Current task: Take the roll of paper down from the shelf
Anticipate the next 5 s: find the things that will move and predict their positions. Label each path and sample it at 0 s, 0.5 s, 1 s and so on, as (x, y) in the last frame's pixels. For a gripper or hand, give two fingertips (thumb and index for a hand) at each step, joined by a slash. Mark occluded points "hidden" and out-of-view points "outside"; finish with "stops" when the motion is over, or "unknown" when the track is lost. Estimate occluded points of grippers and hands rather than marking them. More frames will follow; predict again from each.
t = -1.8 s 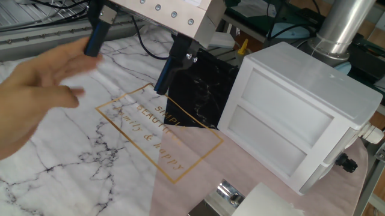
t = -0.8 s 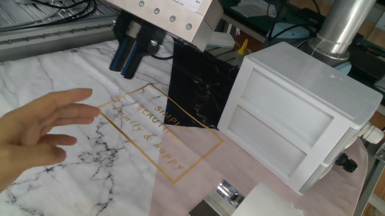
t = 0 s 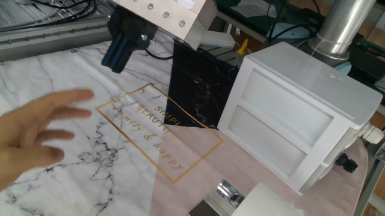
black and blue parallel gripper: (106, 66)/(115, 71) (92, 57)/(102, 62) (81, 50)/(91, 55) (84, 52)/(94, 58) (87, 54)/(97, 60) (90, 57)/(100, 63) (92, 58)/(102, 65) (94, 60)/(105, 67) (98, 61)/(108, 67) (98, 59)/(109, 65) (95, 56)/(107, 62)
human hand: (63, 155)/(94, 94) (83, 104)/(88, 74) (99, 63)/(83, 58) (95, 75)/(85, 61) (92, 88)/(86, 64) outside outside outside outside outside outside

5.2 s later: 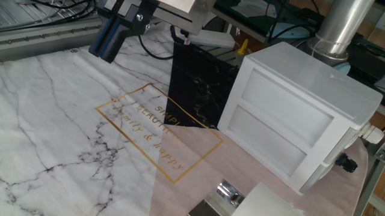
black and blue parallel gripper: (93, 54)/(105, 61) (90, 52)/(102, 58) (79, 46)/(90, 52) (76, 43)/(87, 50) (77, 43)/(87, 51) (79, 45)/(90, 52) (85, 49)/(96, 56) (108, 54)/(117, 60) (137, 60)/(144, 65) (151, 62)/(158, 66) (160, 61)/(167, 65)

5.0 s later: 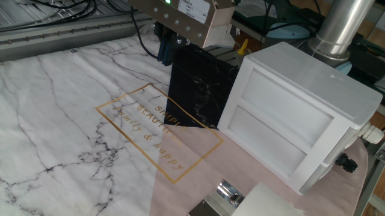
black and blue parallel gripper: (160, 61)/(167, 65) (153, 53)/(159, 58) (147, 54)/(153, 59) (142, 55)/(148, 59) (142, 55)/(148, 59) (143, 57)/(149, 62) (128, 92)/(134, 97) (129, 148)/(134, 154) (187, 188)/(193, 194) (204, 193)/(211, 200) (201, 198)/(209, 204)

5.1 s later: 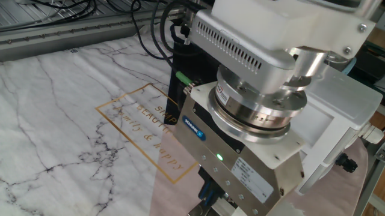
black and blue parallel gripper: (201, 199)/(208, 205) (193, 194)/(200, 200) (198, 200)/(211, 215) (230, 215)/(271, 215) (229, 214)/(271, 215) (228, 210)/(273, 215) (233, 204)/(278, 215) (239, 209)/(282, 215) (233, 207)/(276, 215) (216, 199)/(262, 215) (217, 200)/(262, 215)

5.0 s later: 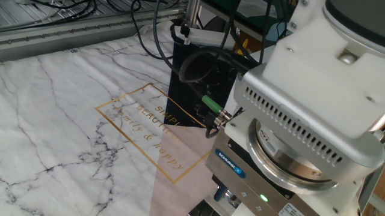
black and blue parallel gripper: (217, 200)/(262, 215) (213, 200)/(258, 215) (208, 200)/(254, 215) (202, 200)/(248, 215) (196, 200)/(242, 215) (206, 207)/(251, 215) (216, 213)/(261, 215) (219, 215)/(264, 215) (216, 215)/(261, 215) (216, 215)/(261, 215) (223, 215)/(269, 215)

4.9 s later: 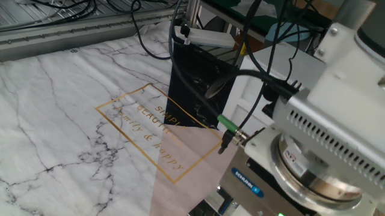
black and blue parallel gripper: (220, 214)/(266, 215) (233, 215)/(279, 215) (232, 213)/(277, 215) (228, 211)/(273, 215) (229, 211)/(273, 215) (229, 211)/(273, 215) (231, 212)/(274, 215) (232, 215)/(275, 215) stops

